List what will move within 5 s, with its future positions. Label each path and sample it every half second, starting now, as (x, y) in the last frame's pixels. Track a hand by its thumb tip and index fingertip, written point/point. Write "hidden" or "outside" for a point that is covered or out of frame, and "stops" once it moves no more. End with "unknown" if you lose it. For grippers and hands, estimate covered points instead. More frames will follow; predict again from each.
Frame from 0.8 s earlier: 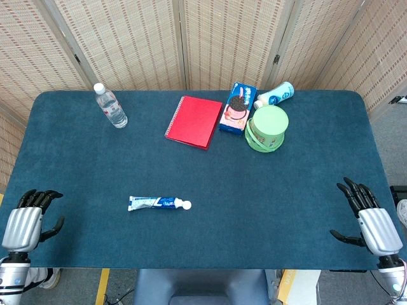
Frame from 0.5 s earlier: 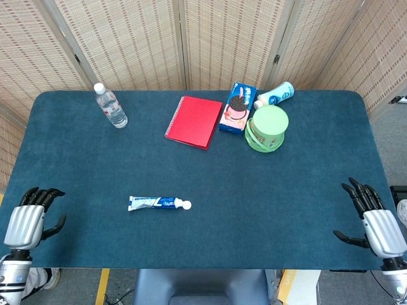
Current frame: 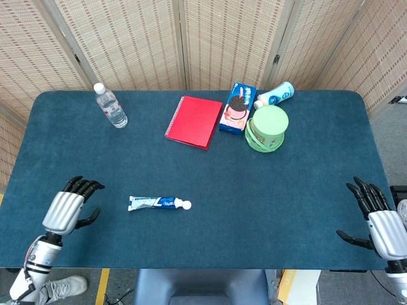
blue and white toothpaste tube: (159, 203) (159, 203) (159, 203) (159, 203) (159, 202) (162, 198) (172, 201) (185, 210) (190, 213) (190, 214) (186, 213)
left robot hand: (99, 208)/(104, 187) (139, 212)/(149, 189) (144, 210)/(153, 192) (149, 209)/(156, 194) (152, 207)/(156, 194) (154, 205)/(156, 193) (162, 208)/(164, 195) (175, 217)/(177, 203) (180, 220)/(182, 206) stops
right robot hand: (336, 231)/(347, 184) (340, 233)/(352, 185) (341, 233)/(353, 185) (342, 233)/(354, 185) (342, 233)/(355, 185) (335, 230)/(345, 182) (308, 223)/(307, 176) (264, 217)/(250, 173) (236, 216)/(214, 175) (228, 216)/(201, 174) (221, 215)/(195, 174)

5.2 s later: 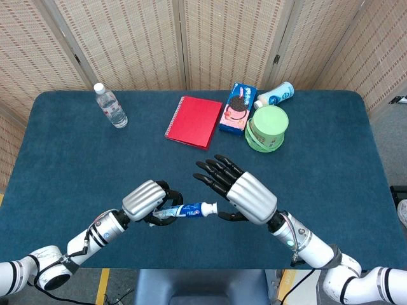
blue and white toothpaste tube: (183, 212) (179, 207) (179, 204) (183, 203) (184, 201) (181, 200) (180, 199) (179, 198) (176, 198) (165, 196) (161, 199)
left robot hand: (176, 218)/(179, 204) (172, 214)/(174, 200) (173, 212)/(173, 199) (177, 211)/(177, 197) (179, 208)/(180, 194) (177, 207)/(179, 193) (177, 205)/(177, 192) (176, 205)/(177, 191) (171, 205)/(172, 192) (158, 202)/(161, 190) (150, 204)/(156, 186)
right robot hand: (218, 214)/(193, 175) (217, 229)/(200, 175) (217, 231)/(198, 175) (207, 227)/(187, 175) (196, 226)/(177, 174) (189, 227)/(170, 175) (186, 227)/(168, 176) (187, 229)/(169, 178) (196, 229)/(177, 175) (230, 217)/(217, 161) (247, 210)/(238, 156)

